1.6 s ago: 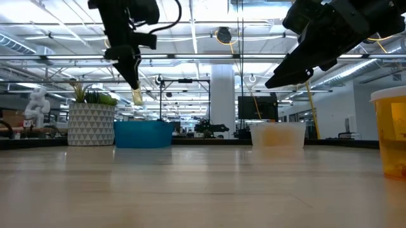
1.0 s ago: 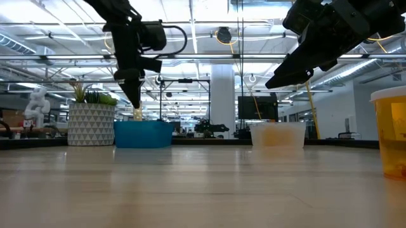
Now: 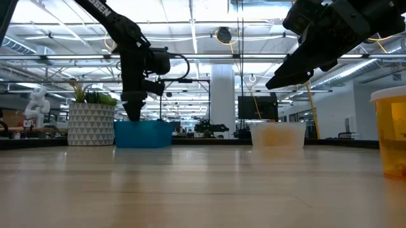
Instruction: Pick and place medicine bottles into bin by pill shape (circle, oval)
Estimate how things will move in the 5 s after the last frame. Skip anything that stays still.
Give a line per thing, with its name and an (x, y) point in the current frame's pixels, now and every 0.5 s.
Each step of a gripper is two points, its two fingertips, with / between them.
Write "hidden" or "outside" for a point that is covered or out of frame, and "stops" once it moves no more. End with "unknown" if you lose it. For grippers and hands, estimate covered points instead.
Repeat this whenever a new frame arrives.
amber pill bottle with white cap: (400, 132) (400, 132) (400, 132) (400, 132) (400, 132) (400, 132) (400, 132) (398, 132) (392, 132) (324, 85) (284, 75)
robot's left gripper: (136, 127)/(136, 129) (134, 127)/(134, 130) (135, 106)/(135, 108) (143, 77)/(143, 77) (142, 79)/(142, 78) (147, 70)/(145, 68) (151, 66)/(149, 64) (152, 66)/(150, 64) (152, 65)/(150, 63) (155, 62)/(154, 60) (156, 61)/(155, 59)
robot's right gripper: (277, 73)/(269, 84) (277, 73)/(269, 84) (277, 68)/(269, 81) (313, 36)/(296, 57) (389, 7)/(346, 43) outside/(361, 74) outside/(369, 102) outside/(370, 114) outside/(372, 113) (323, 62)/(311, 76) (280, 64)/(282, 70)

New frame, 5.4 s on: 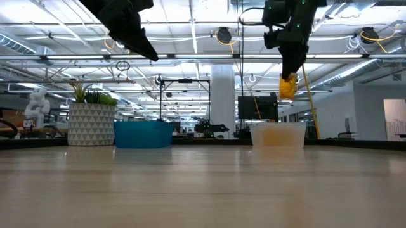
amber pill bottle with white cap: (287, 86) (284, 105) (283, 115) (285, 123) (286, 130) (286, 133) stops
robot's left gripper: (158, 60)/(156, 58) (160, 57)/(159, 54) (160, 57)/(159, 54) (161, 57)/(159, 53) (161, 57)/(159, 53) (154, 55)/(153, 52) (138, 51)/(138, 49) (126, 65)/(126, 65) (125, 73)/(125, 73) (118, 71)/(118, 71) (119, 67)/(118, 67)
robot's right gripper: (285, 77)/(287, 79) (281, 97)/(283, 99) (283, 110)/(286, 111) (286, 124)/(289, 124) (285, 126)/(290, 126) (282, 96)/(288, 97) (280, 52)/(281, 56) (296, 66)/(295, 67) (305, 77)/(305, 77) (316, 72)/(316, 72) (324, 66)/(324, 66)

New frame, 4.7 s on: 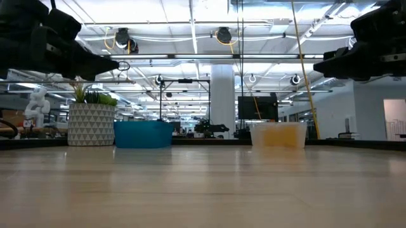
robot's left gripper: (119, 65)/(118, 65) (118, 68)/(118, 68) (116, 64)/(116, 63) (109, 67)/(109, 67) (107, 68)/(107, 68) (97, 61)/(97, 61) (94, 62)/(94, 62) (96, 61)/(95, 61) (97, 59)/(95, 58) stops
robot's right gripper: (318, 71)/(318, 71) (325, 60)/(325, 60) stops

